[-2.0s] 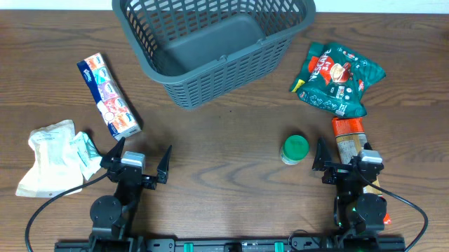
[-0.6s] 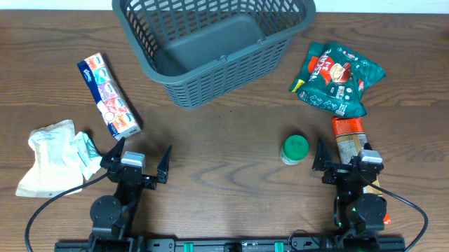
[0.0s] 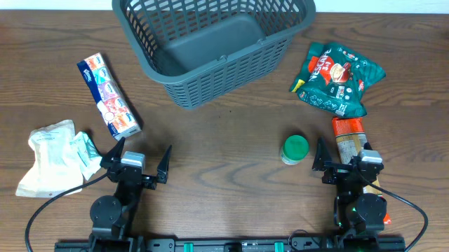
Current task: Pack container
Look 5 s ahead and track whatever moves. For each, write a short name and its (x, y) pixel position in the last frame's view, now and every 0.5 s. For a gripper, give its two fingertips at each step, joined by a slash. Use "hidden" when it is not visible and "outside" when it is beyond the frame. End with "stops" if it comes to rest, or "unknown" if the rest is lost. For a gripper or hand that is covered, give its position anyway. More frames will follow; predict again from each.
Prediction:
grey plastic basket: (213, 42) (213, 42) (213, 42) (213, 42) (213, 42) (213, 42) (213, 42) (215, 42) (220, 41) (226, 41) (228, 42)
robot's left gripper: (125, 138)/(163, 146) (110, 125)/(152, 128) (101, 70)/(147, 69) (110, 74)/(140, 73) (157, 80)/(158, 80) (191, 88)/(192, 88) (195, 90)/(196, 90) (198, 92)/(199, 92) (187, 89)/(188, 89) (177, 86)/(178, 86) (176, 85)/(176, 85)
robot's right gripper: (325, 139)/(361, 143) (322, 131)/(361, 131) (319, 89)/(359, 85) (336, 64)/(336, 64) (331, 4)/(331, 4) outside (286, 18)/(286, 18) (285, 21)/(285, 21) (287, 37)/(287, 37) (288, 47)/(288, 47) (285, 51)/(285, 51)

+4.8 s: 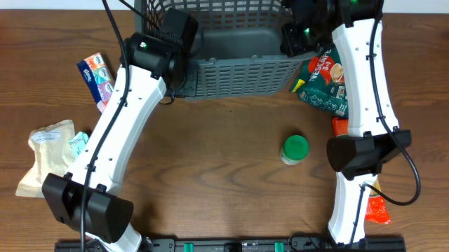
robot's left gripper: (177, 85)/(178, 85) (175, 84)/(175, 84) (172, 83)/(173, 83) (169, 80)/(170, 80) (170, 76)/(170, 76) (166, 77)/(169, 78) (126, 73)/(172, 79) (53, 95)/(103, 82) (26, 105)/(75, 84) stops
robot's right gripper: (285, 48)/(285, 48) (284, 55)/(284, 55) (281, 40)/(281, 40) (284, 53)/(284, 53) (285, 59)/(285, 59) (279, 51)/(287, 48) (267, 9)/outside outside (400, 43)/(427, 66) (353, 72)/(373, 89) (331, 79)/(350, 90)

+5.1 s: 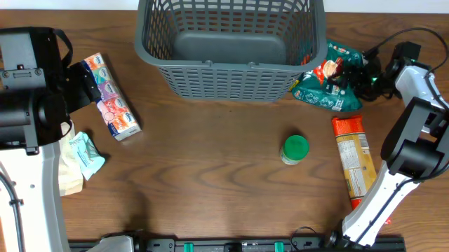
green Nescafe bag: (330, 75) (329, 75) (369, 62) (318, 50) (268, 39) (234, 37) (233, 47) (241, 52) stops
robot's left gripper: (29, 105)/(78, 84) (29, 106)/(78, 85) (29, 106)/(78, 85) (30, 108)/(79, 88) (30, 109)/(79, 89) (31, 109)/(80, 89) (31, 109)/(80, 89) (31, 109)/(80, 89) (30, 104)/(78, 84) (38, 104)/(85, 83) (41, 106)/(88, 86)
robot's right gripper: (332, 82)/(346, 90) (337, 85)/(338, 86) (383, 62)/(385, 63) (367, 3)/(370, 2) (271, 12)/(273, 10) (254, 42)/(255, 41) (240, 41)/(261, 21) (343, 20)/(376, 22) (389, 87)/(431, 104) (367, 157)/(412, 170) (346, 162)/(382, 165)

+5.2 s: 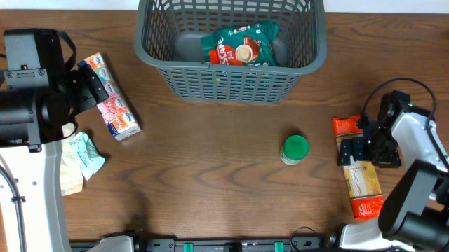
orange spaghetti packet: (359, 169) (363, 152) (369, 129) (369, 95) (328, 6) (244, 12) (236, 51) (226, 51) (222, 51) stops
robot's left gripper: (41, 106)/(88, 86) (41, 106)/(88, 86) (41, 106)/(88, 86) (41, 106)/(88, 86) (41, 106)/(88, 86) (42, 110)/(89, 90) (42, 114)/(89, 94) (42, 110)/(88, 88) (78, 95)/(109, 73) (98, 114)/(126, 98) (112, 109)/(115, 107)
robot's right gripper: (343, 163)/(377, 166) (345, 161)/(370, 162) (358, 160)/(359, 160) (383, 78)/(383, 78) outside (242, 16)/(242, 15) (230, 46)/(240, 11) outside (375, 45)/(415, 55) (366, 56)/(403, 65) (366, 55)/(403, 64)

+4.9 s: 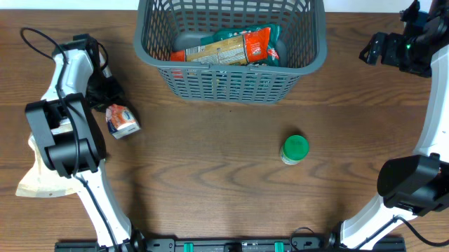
colourful Kleenex tissue multipack: (109, 94) (111, 67) (180, 39) (233, 21) (225, 41) (220, 54) (214, 65) stops
robot's left gripper: (112, 109)/(116, 107) (79, 61)/(84, 58) outside outside/(218, 6) (214, 33)/(215, 39) outside/(212, 36) (90, 8)/(139, 31) (31, 123)/(73, 103) (59, 167)/(89, 142) (72, 164)/(101, 143) (75, 158)/(104, 139)
robot's right gripper: (366, 55)/(403, 65) (366, 55)/(403, 64) (365, 57)/(402, 65) (364, 60)/(401, 68) (363, 61)/(400, 69) (363, 62)/(400, 68) (363, 62)/(400, 69) (362, 62)/(400, 69) (362, 64)/(399, 71) (361, 66)/(398, 73) (361, 68)/(398, 75)

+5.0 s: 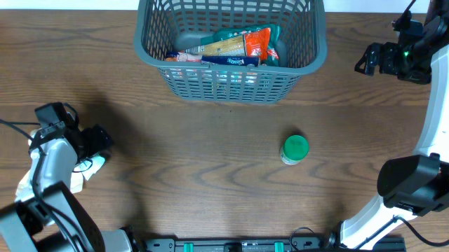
small mint-green packet: (86, 155) (87, 154) (90, 145) (83, 108) hidden hidden (210, 42) (195, 41) stops
robot's left gripper: (75, 158)/(104, 139) (78, 159)/(107, 141) (87, 154)/(100, 147) (82, 122)/(84, 121) outside (215, 7)/(215, 9) (210, 11)/(220, 41) outside/(175, 12) outside/(47, 74) (16, 127)/(59, 121) (21, 145)/(61, 140)

